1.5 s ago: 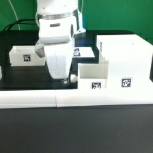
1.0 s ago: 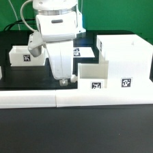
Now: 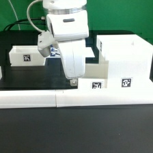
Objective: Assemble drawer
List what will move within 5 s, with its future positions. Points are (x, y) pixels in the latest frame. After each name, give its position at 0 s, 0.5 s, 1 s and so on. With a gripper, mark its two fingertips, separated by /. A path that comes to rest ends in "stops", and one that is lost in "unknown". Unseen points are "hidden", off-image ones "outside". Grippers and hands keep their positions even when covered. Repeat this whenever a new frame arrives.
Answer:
white drawer with knob and low side marker: (95, 78) (97, 78) (98, 78) (101, 78) (109, 78) (116, 78) stops
gripper: (73, 83)/(70, 70) (77, 84)/(73, 71) (69, 83)/(65, 70) (66, 83)/(62, 70) (82, 83)/(78, 70) (89, 85)/(85, 72) (73, 82)/(70, 70) (67, 70)/(66, 61) (60, 69)/(64, 60) (49, 58)/(64, 53) (46, 56)/(66, 52)

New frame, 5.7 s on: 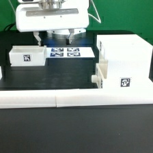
white drawer with knob and markers: (28, 56) (28, 56) (28, 56) (28, 56) (29, 56) (33, 56) (34, 56) (39, 55) (43, 53) (48, 54) (53, 55)
gripper: (43, 46)/(65, 44) (42, 46)/(63, 45) (39, 51)/(59, 50) (38, 56)/(57, 55) (39, 57)/(56, 56) (47, 57)/(49, 56) (47, 57)/(48, 56) (53, 54)/(54, 54) (59, 51)/(60, 51) (58, 52)/(59, 51) (57, 52)/(58, 52)

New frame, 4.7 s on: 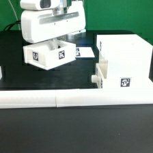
white drawer with knob and markers: (50, 54) (55, 55) (62, 56) (67, 57) (70, 60) (72, 63) (74, 63) (76, 63) (79, 63) (80, 63) (83, 63)
gripper: (58, 52)/(59, 51) (57, 53)/(58, 52) (56, 52)/(56, 51) (55, 53)/(55, 53) (60, 57)/(60, 56) (61, 59)/(61, 58) (67, 59)/(67, 58) (69, 59)/(70, 58) (71, 60)/(71, 59) (72, 60)/(72, 59) (73, 60)/(73, 60)

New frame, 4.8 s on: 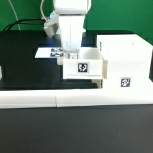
white drawer with knob and markers: (81, 63) (85, 63) (86, 63) (86, 63) (85, 63) (87, 63) (88, 63) (89, 63) (92, 63) (93, 63) (99, 63)
gripper: (73, 60)/(73, 60) (75, 60)/(75, 60) (76, 60)/(76, 60) (75, 60)/(75, 60) (73, 60)/(73, 60) (75, 60)/(74, 60) (75, 60)/(75, 60) (76, 60)/(76, 59) (78, 60)/(78, 60) (78, 60)/(78, 60) (85, 60)/(85, 59)

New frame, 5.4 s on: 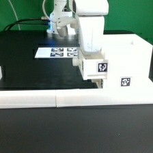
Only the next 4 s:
white drawer with knob and markers: (99, 63) (99, 63) (99, 63) (99, 63) (99, 63) (105, 63) (114, 62) (116, 62) (118, 62)
gripper: (86, 61)/(84, 58) (89, 57)/(86, 49) (80, 44)/(78, 37) (75, 48)/(72, 40) (58, 58)/(56, 49) (73, 66)/(71, 56) (88, 67)/(86, 56) (82, 65)/(83, 54) (73, 55)/(77, 47)

